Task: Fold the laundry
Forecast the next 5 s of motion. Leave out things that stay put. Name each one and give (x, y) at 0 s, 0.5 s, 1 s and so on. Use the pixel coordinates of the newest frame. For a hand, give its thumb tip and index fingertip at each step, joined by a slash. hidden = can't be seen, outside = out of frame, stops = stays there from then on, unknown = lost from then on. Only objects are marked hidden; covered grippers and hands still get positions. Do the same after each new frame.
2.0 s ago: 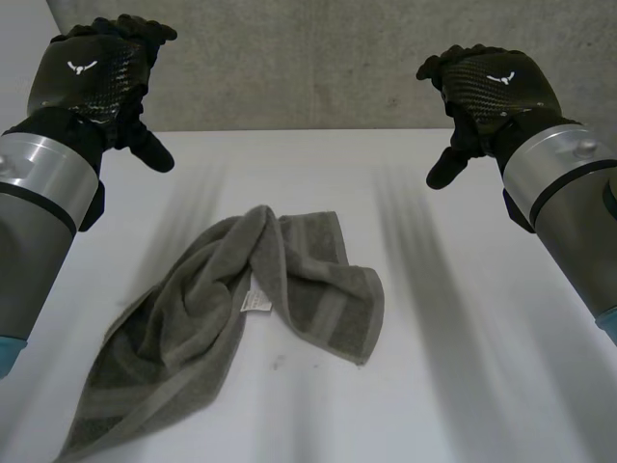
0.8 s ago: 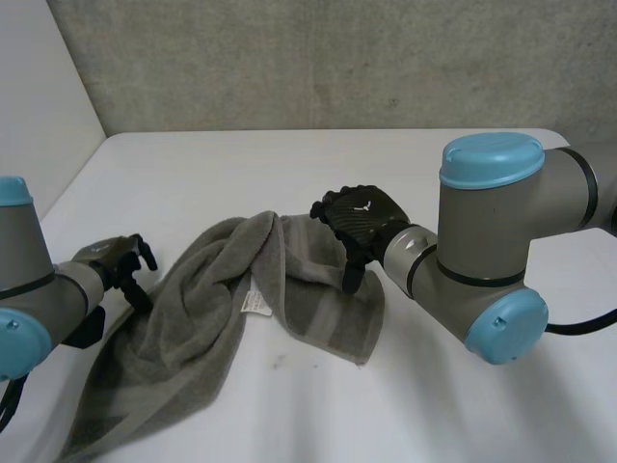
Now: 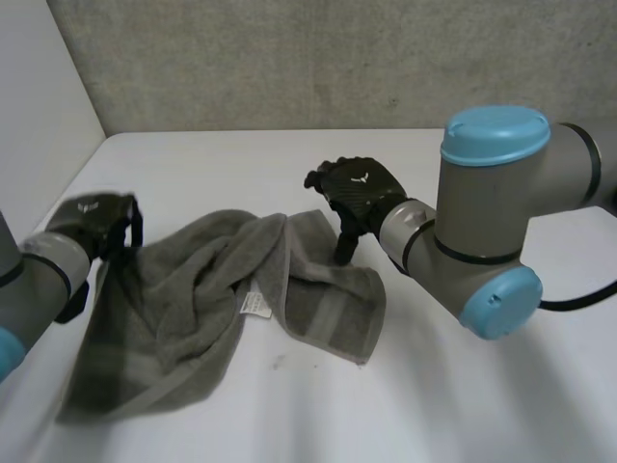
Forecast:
gray towel: (214, 303) (224, 263) (310, 236) (313, 210) (323, 222) (324, 272) (334, 264) (348, 217) (345, 152) (342, 87) (387, 118)
left robot hand: (127, 257)/(137, 243) (143, 176)/(159, 167) (183, 200)/(191, 188) (229, 140)/(241, 121) (237, 253)/(251, 231) (234, 301)/(246, 284) (227, 284)/(239, 268) (197, 218)/(208, 205) outside outside outside
right robot hand: (341, 260)/(307, 184) (287, 248)/(277, 224) (386, 166)/(355, 123) (384, 108)/(362, 75) (370, 267)/(343, 235) (416, 306)/(367, 239) (421, 249)/(387, 197) (441, 140)/(420, 104) outside outside outside

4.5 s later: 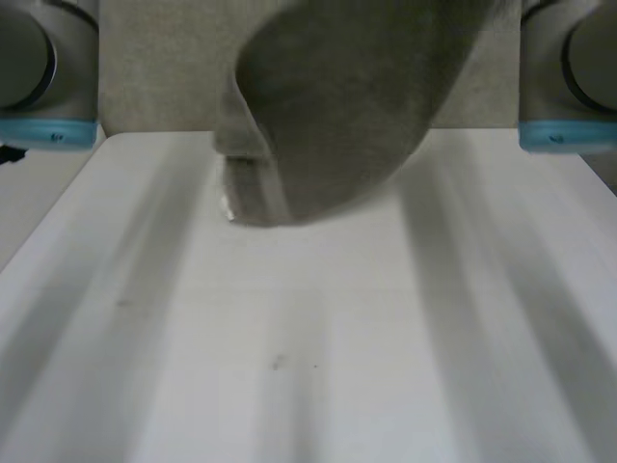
gray towel: (342, 87) (387, 118) (432, 150) (451, 166) (342, 145) (326, 105) (310, 66) (301, 151) (301, 216) (304, 212) (310, 274)
left robot hand: outside outside (284, 232)/(305, 142) (329, 233)/(335, 212) (114, 77)/(123, 54) (121, 64)/(131, 42) (127, 51)/(138, 29) (166, 171)/(177, 152) (173, 253)/(184, 235) (145, 250)/(157, 231) (115, 312)/(132, 294)
right robot hand: outside outside outside outside (532, 53)/(513, 19) (505, 49)/(490, 17) (478, 45)/(467, 15) (446, 175)/(431, 152) (446, 259)/(428, 239) (470, 255)/(453, 233) (496, 296)/(473, 279)

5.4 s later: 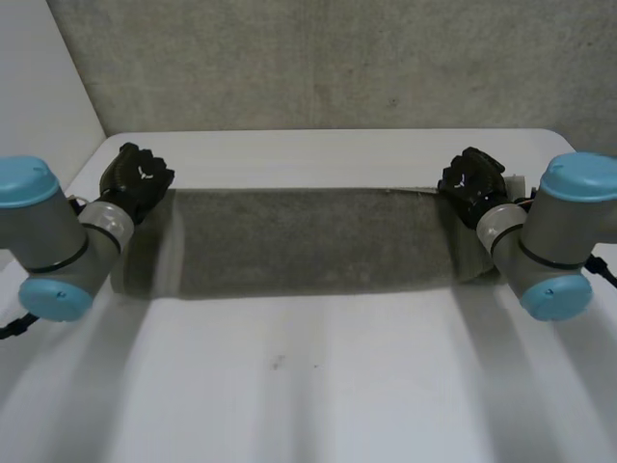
gray towel: (310, 241) (310, 242) (310, 242) (310, 242) (332, 245) (388, 251) (376, 253) (339, 254) stops
left robot hand: (157, 201)/(169, 184) (164, 199)/(181, 168) (146, 187)/(172, 124) (143, 218)/(170, 131) (164, 261)/(185, 172) (165, 263)/(186, 173) (166, 264)/(186, 174) (180, 268)/(201, 179) (245, 283)/(272, 202) (279, 287)/(310, 209) (242, 270)/(272, 182)
right robot hand: (455, 205)/(442, 189) (453, 192)/(435, 158) (475, 180)/(458, 117) (496, 228)/(485, 166) (520, 261)/(512, 224) (589, 219)/(583, 190) (435, 183)/(415, 147) (277, 279)/(256, 254) (381, 293)/(364, 254) (441, 297)/(429, 260) (392, 275)/(381, 250)

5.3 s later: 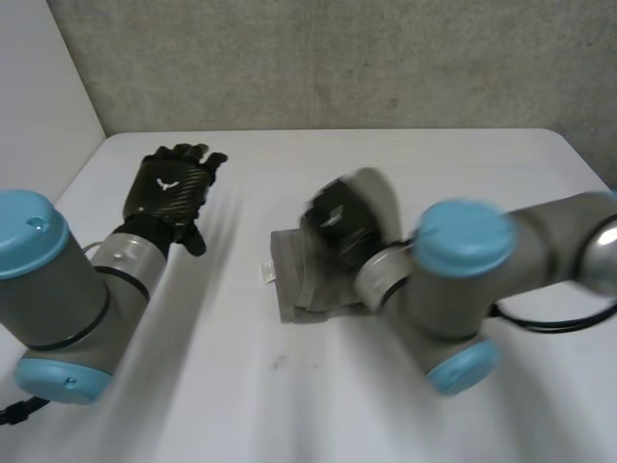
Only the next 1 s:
gray towel: (342, 255) (323, 268) (328, 271)
left robot hand: (200, 252)/(225, 157) (209, 225)/(230, 127) (304, 302)/(308, 232)
right robot hand: (326, 251)/(308, 222) (325, 265)/(290, 201) (363, 297)/(339, 232)

